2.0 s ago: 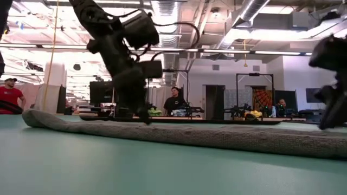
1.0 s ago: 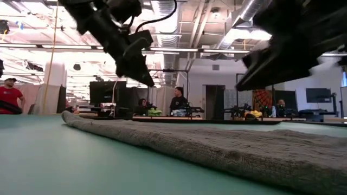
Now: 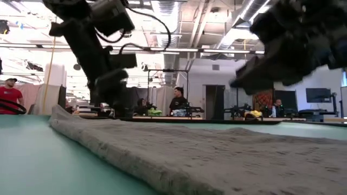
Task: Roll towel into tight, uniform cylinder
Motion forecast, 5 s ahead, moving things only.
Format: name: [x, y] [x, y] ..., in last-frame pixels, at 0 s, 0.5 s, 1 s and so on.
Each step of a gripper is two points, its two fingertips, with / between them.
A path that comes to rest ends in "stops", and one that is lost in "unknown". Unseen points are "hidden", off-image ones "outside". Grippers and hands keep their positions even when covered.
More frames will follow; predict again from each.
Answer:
gray woven towel: [225, 155] [225, 155] [225, 155] [225, 155] [224, 155] [226, 150] [231, 141] stops
left gripper: [122, 116]/[126, 114] [152, 75]/[155, 72] [272, 56]/[277, 49] outside outside outside outside outside outside outside outside

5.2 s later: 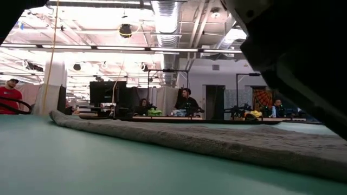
gray woven towel: [232, 141] [232, 142] [239, 136] [243, 132] [242, 131] [220, 121] [192, 108] [176, 108] [146, 142] [155, 145] [168, 155]
left gripper: outside outside outside outside outside outside [155, 46]/[138, 50] [62, 123]/[79, 113] outside outside [111, 169]/[125, 164]
right gripper: outside outside outside outside outside outside outside outside [275, 138]/[267, 134] [274, 138]/[267, 134] [286, 135]/[275, 133]

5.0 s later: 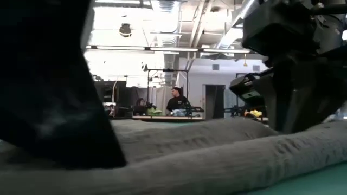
gray woven towel: [168, 155] [169, 155] [170, 156] [176, 155] [165, 150] [156, 126] [137, 115] [130, 114] [128, 117] [129, 128] [132, 136]
left gripper: [111, 169]/[125, 164] [113, 173]/[129, 168] [116, 177]/[134, 171] [87, 183]/[108, 175] outside outside outside outside [22, 126]/[49, 76] [20, 148]/[35, 115] [17, 164]/[24, 146]
right gripper: [286, 135]/[275, 133] [305, 128]/[298, 125] [325, 120]/[320, 117] [305, 125]/[300, 122] [331, 128]/[321, 120] [324, 113]/[311, 105] [287, 113]/[274, 103] [272, 114]/[264, 106] [268, 115]/[260, 107] [274, 119]/[267, 109] [279, 121]/[271, 110]

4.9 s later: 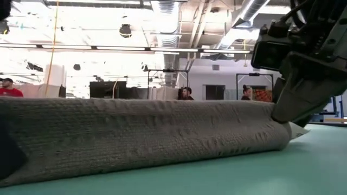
gray woven towel: [130, 136] [138, 133] [138, 133] [138, 133] [127, 132] [115, 130] [106, 129] stops
left gripper: [17, 165]/[24, 146] [14, 160]/[22, 144] [15, 160]/[22, 144] [16, 159]/[24, 144] [19, 140]/[26, 127] [21, 121]/[28, 110] [1, 114]/[6, 100] outside outside outside outside
right gripper: [279, 121]/[272, 111] [280, 119]/[268, 106] [302, 87]/[292, 80] [287, 92]/[282, 88] [272, 111]/[263, 101] [256, 130]/[244, 114] [244, 139]/[235, 122] stops

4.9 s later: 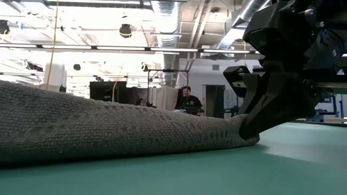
gray woven towel: [106, 129] [106, 129] [106, 129] [108, 132] [119, 139] [122, 138] [122, 138] [122, 138] [125, 138] [125, 137] [120, 137]
left gripper: outside outside [0, 113]/[28, 113] [15, 126]/[46, 115] [13, 170]/[37, 138] [28, 158]/[41, 138] [21, 153]/[42, 135] [15, 147]/[43, 131] [12, 144]/[43, 130] [21, 141]/[47, 127] [16, 138]/[43, 126]
right gripper: [243, 138]/[235, 122] [243, 138]/[235, 122] [243, 138]/[235, 122] [243, 138]/[235, 122] [243, 138]/[235, 122] [241, 135]/[234, 121] [251, 130]/[236, 117] [260, 125]/[238, 113] [267, 91]/[253, 97] [274, 122]/[248, 108] [255, 142]/[240, 120]

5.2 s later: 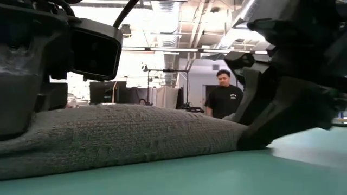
gray woven towel: [117, 138] [122, 131] [122, 128] [124, 129] [130, 135] [137, 137] [137, 138] [156, 138] [164, 141] [162, 145] [160, 149]
left gripper: [10, 138]/[39, 126] [26, 116]/[48, 111] outside [34, 122]/[88, 100] [82, 136]/[95, 125] [81, 158]/[91, 137] [89, 155]/[95, 138] [133, 159]/[128, 141] [152, 165]/[139, 145] [147, 172]/[130, 150] [142, 179]/[122, 154]
right gripper: [241, 147]/[235, 126] [240, 144]/[233, 125] [241, 137]/[228, 122] [245, 133]/[230, 120] [244, 133]/[230, 120] [246, 133]/[232, 120] [251, 132]/[236, 120] [275, 108]/[254, 103] outside outside outside

